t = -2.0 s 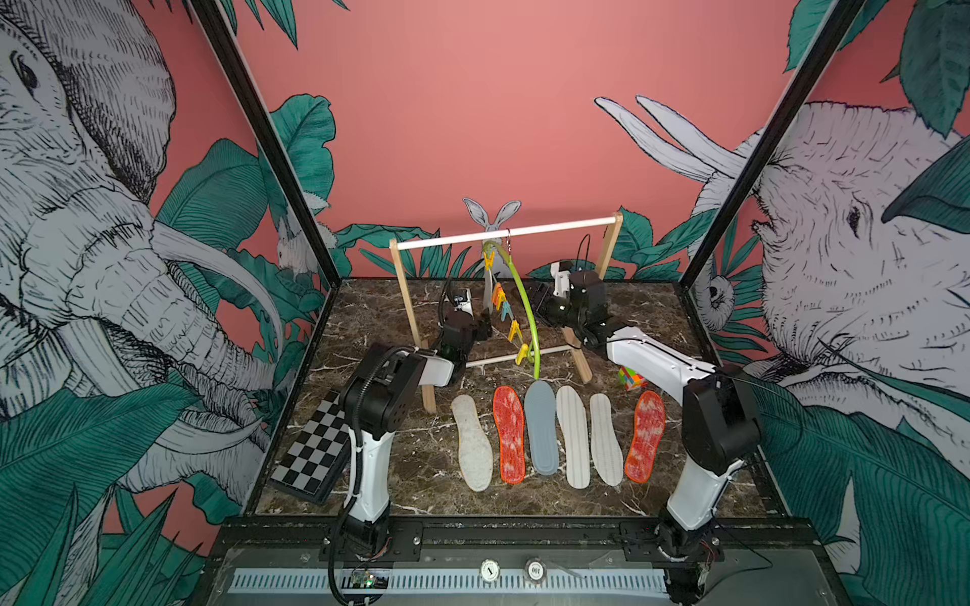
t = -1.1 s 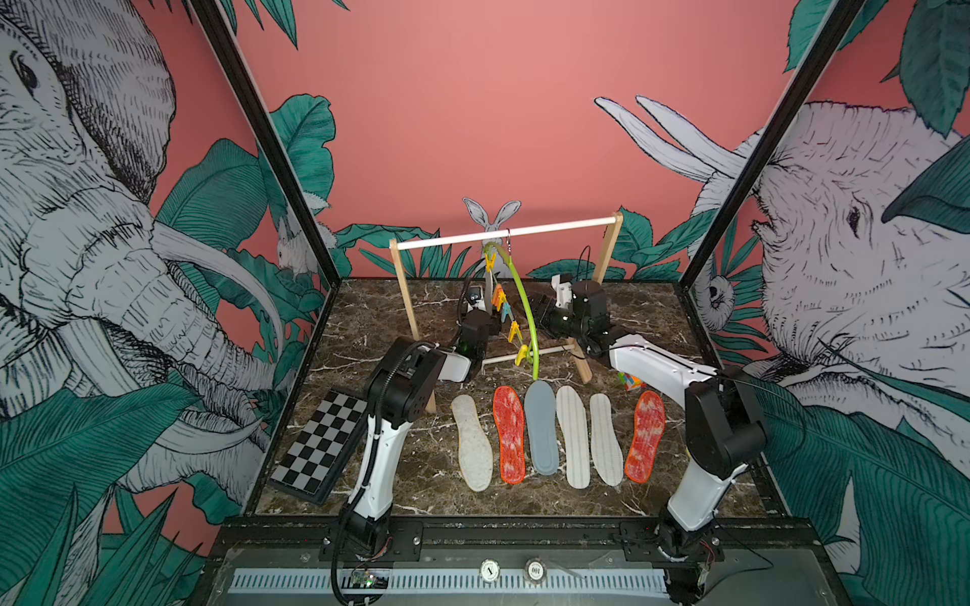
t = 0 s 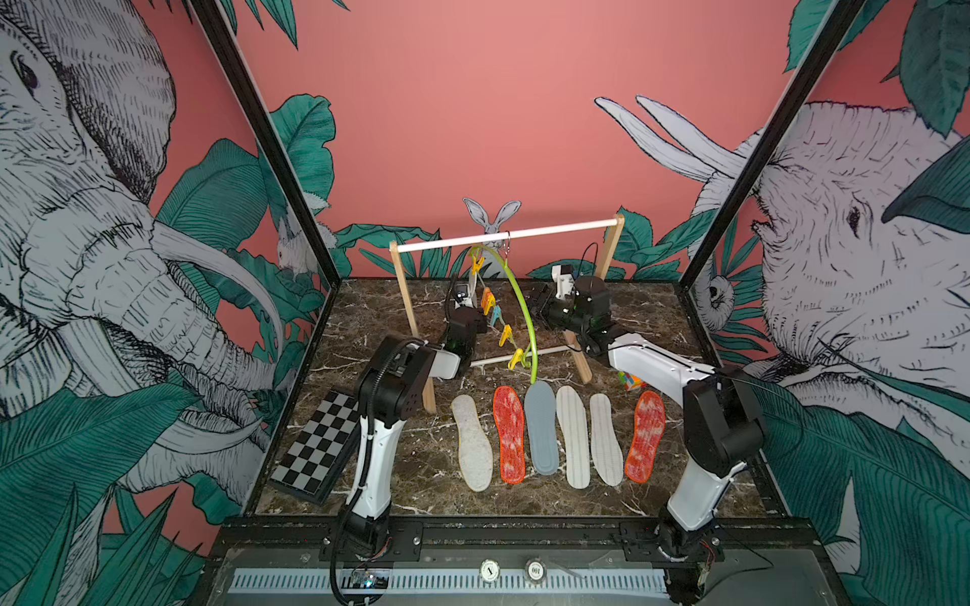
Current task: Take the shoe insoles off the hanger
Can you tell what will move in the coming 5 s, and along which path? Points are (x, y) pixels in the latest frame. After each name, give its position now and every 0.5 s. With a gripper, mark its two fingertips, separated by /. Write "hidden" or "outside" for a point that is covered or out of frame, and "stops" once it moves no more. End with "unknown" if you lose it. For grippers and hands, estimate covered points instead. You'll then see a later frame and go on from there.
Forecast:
white shoe insole: (473, 286) (470, 286) (475, 281) (479, 278) (479, 277) (478, 275) (478, 274) (479, 274) stops
robot's right gripper: (512, 290)/(522, 304) (504, 269)/(511, 282) (504, 265)/(512, 278) (505, 258)/(511, 273) (497, 248)/(503, 262) (496, 252)/(500, 262) (495, 251)/(501, 264) (492, 242)/(500, 255) (491, 246)/(500, 258) (491, 243)/(499, 256) (498, 248)/(503, 257)

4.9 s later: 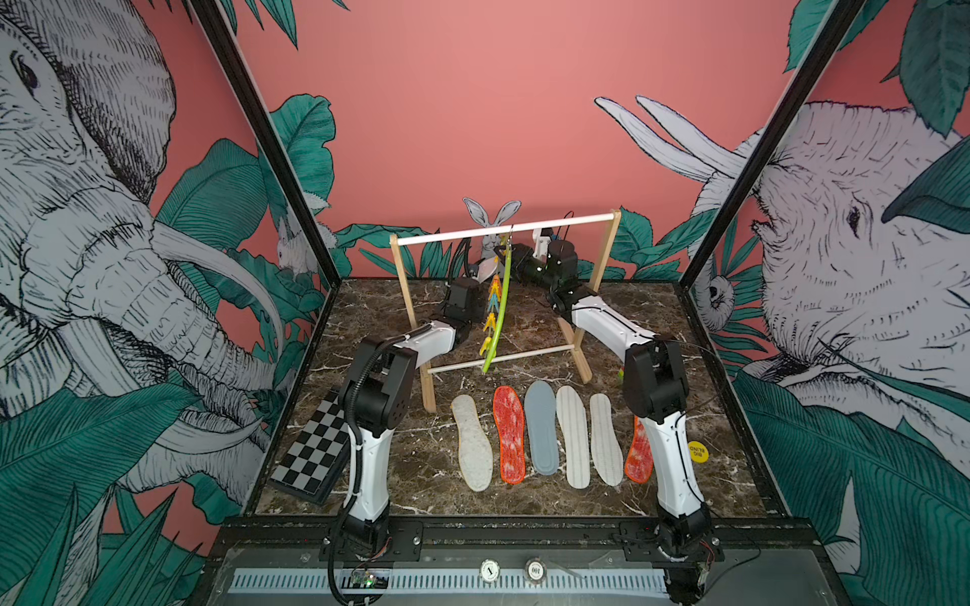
green hanger with clips: (499, 300) (500, 308) (491, 305) (486, 300) (502, 302) (517, 298) (533, 286) (529, 288) (538, 297) stops

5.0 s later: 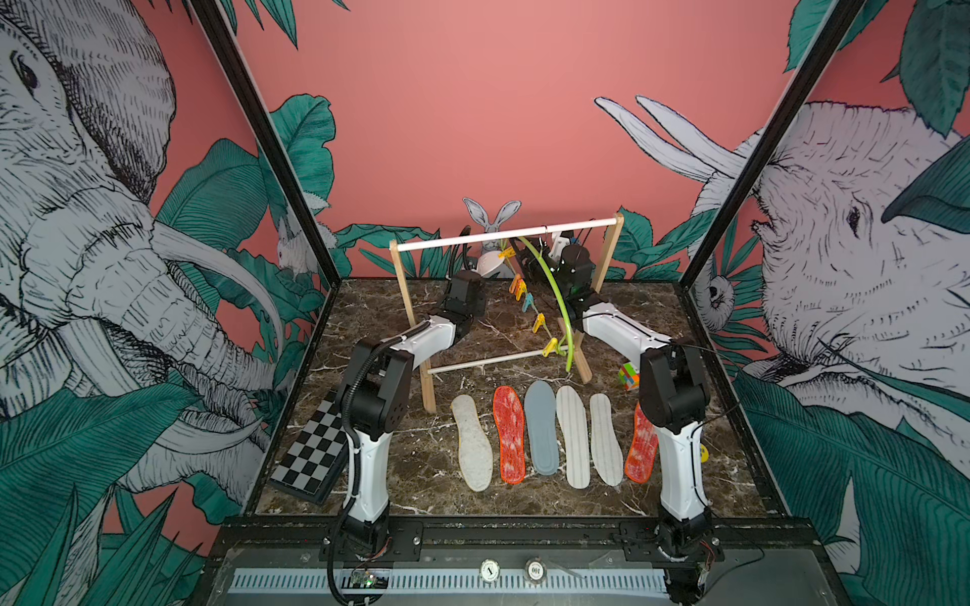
white shoe insole: (488, 265) (490, 265) (487, 266) (483, 268) (480, 268) (480, 270) (480, 276) (482, 288) (487, 301) stops
robot's left gripper: (470, 290)/(471, 290) (470, 290)/(471, 290) (470, 290)/(471, 290) (468, 298)/(470, 298) (468, 298)/(469, 298) (468, 299)/(469, 299) (468, 305)/(470, 305) (474, 311)/(476, 311) (486, 316)/(487, 316) stops
robot's right gripper: (511, 237)/(515, 252) (512, 244)/(515, 254) (513, 246)/(515, 252) (513, 246)/(514, 250) (511, 245)/(512, 250) (508, 248)/(510, 255) (514, 250)/(521, 267) (526, 260)/(535, 278) (532, 273)/(542, 290) (527, 273)/(537, 290) (518, 279)/(530, 296)

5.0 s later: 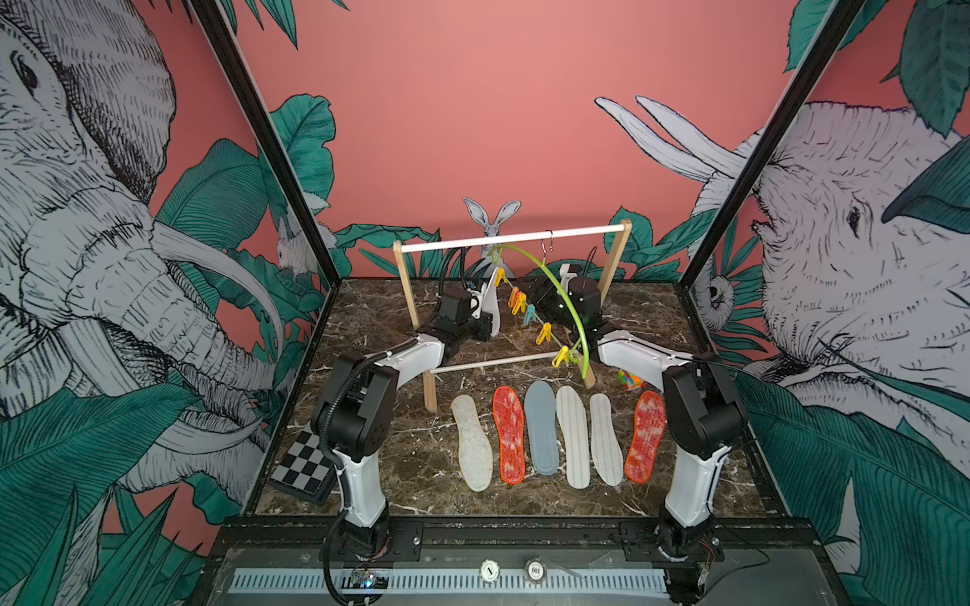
white shoe insole: (490, 305) (490, 305) (490, 306) (492, 310) (495, 322) (498, 335) (501, 352) (501, 367) (507, 355) (514, 342) (513, 337)
robot's left gripper: (490, 318)/(491, 318) (490, 319)/(491, 319) (489, 321)/(490, 322) (491, 323)/(492, 323) (492, 333)/(493, 333) (493, 348)/(494, 349) (499, 377)/(500, 378) (498, 396)/(499, 397) (514, 373)/(515, 374) (518, 366)/(519, 367) (518, 367)/(519, 368)
robot's right gripper: (518, 279)/(530, 296) (519, 287)/(533, 302) (523, 306)/(539, 320) (528, 318)/(545, 331) (539, 331)/(557, 341) (558, 334)/(575, 340) (574, 334)/(590, 338) (599, 333)/(613, 332) (564, 328)/(566, 321) (531, 340)/(533, 335) (522, 338)/(523, 337)

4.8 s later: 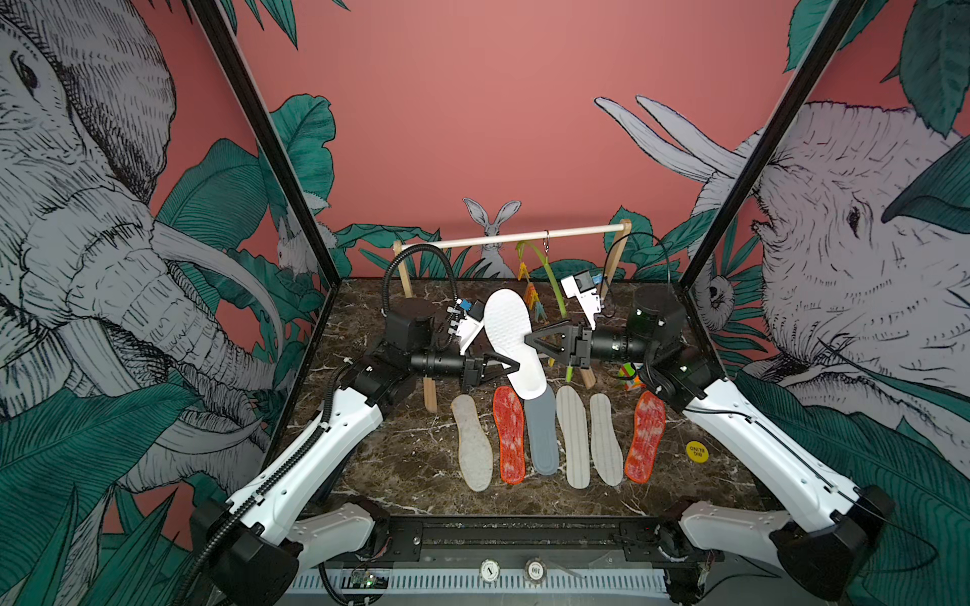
white shoe insole: (514, 342) (512, 330) (509, 320) (505, 323) (484, 355) (453, 409) (437, 434) (425, 450) stops
robot's left gripper: (518, 367)/(519, 368) (502, 349)/(515, 368) (496, 337)/(506, 348) (503, 336)/(504, 337) (481, 370)/(482, 371) (451, 422)/(452, 422) (422, 456)/(424, 456) (420, 463)/(422, 462) (414, 462)/(427, 457) (393, 438)/(434, 428) (383, 379)/(428, 380)
robot's right gripper: (525, 340)/(526, 337) (522, 331)/(522, 331) (518, 320)/(518, 320) (514, 319)/(515, 319) (534, 326)/(542, 317) (569, 319)/(580, 303) (567, 334)/(581, 329) (571, 333)/(582, 326) (595, 341)/(601, 320) (616, 320)/(649, 322) (625, 325)/(665, 333)

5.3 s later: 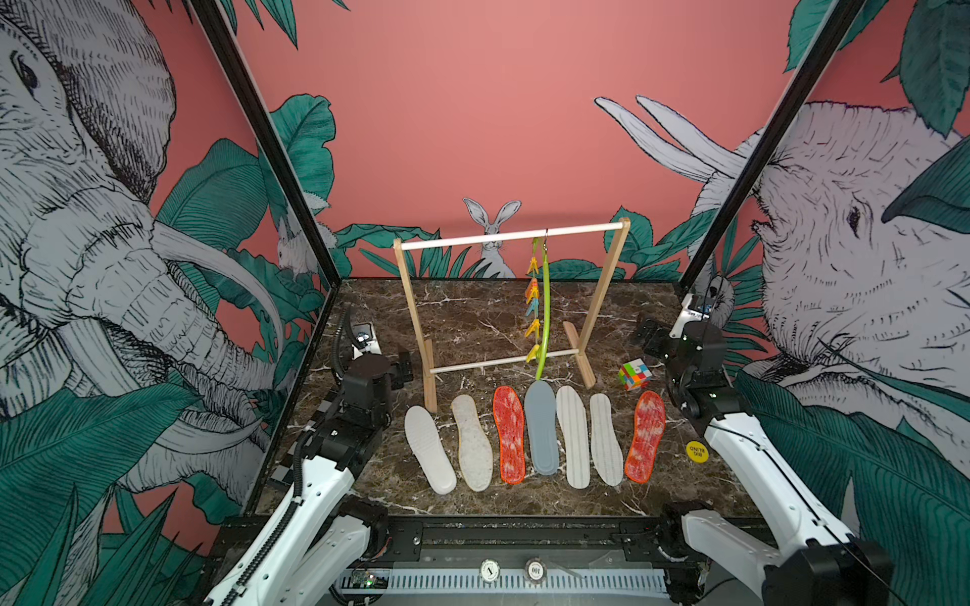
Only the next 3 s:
robot's left gripper: (353, 354)/(399, 346) (336, 378)/(377, 365) (347, 372)/(385, 364) (359, 364)/(397, 360) stops
robot's right gripper: (641, 314)/(681, 327) (660, 332)/(701, 345) (646, 344)/(686, 352) (637, 363)/(676, 370) (630, 361)/(668, 365) stops

